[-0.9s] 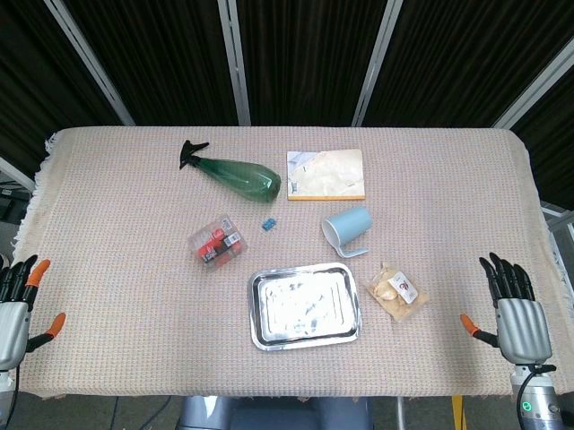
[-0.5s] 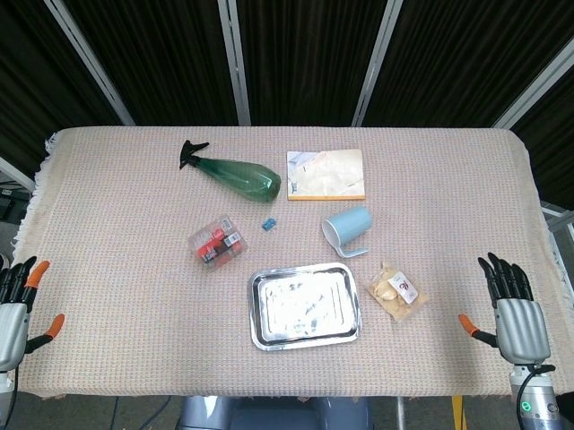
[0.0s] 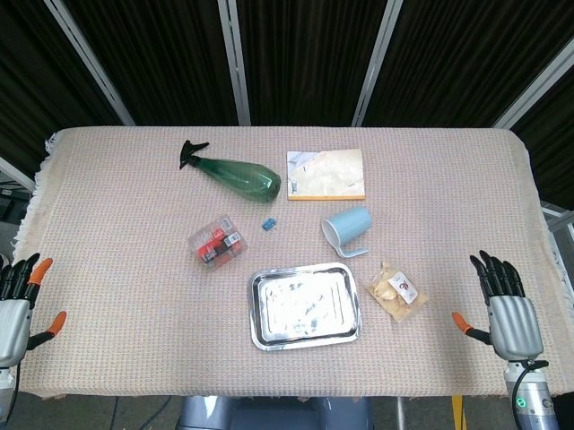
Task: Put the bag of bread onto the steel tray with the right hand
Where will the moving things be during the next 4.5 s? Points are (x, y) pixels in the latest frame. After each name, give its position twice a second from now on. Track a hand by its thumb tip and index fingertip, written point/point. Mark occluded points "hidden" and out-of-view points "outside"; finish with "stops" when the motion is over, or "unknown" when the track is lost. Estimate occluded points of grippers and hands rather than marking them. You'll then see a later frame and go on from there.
clear bag of bread: (397, 293) (397, 293) (397, 293) (395, 293) (393, 292) (373, 290) (332, 295) (291, 307) (279, 310) (279, 310)
right robot hand: (454, 314)/(471, 256) (436, 324)/(445, 261) (409, 323)/(406, 261) (394, 318)/(387, 259) (388, 309)/(383, 270) (369, 302)/(364, 272) (331, 306)/(322, 275) (303, 312)/(285, 274) (339, 300)/(321, 251) (387, 289)/(380, 241)

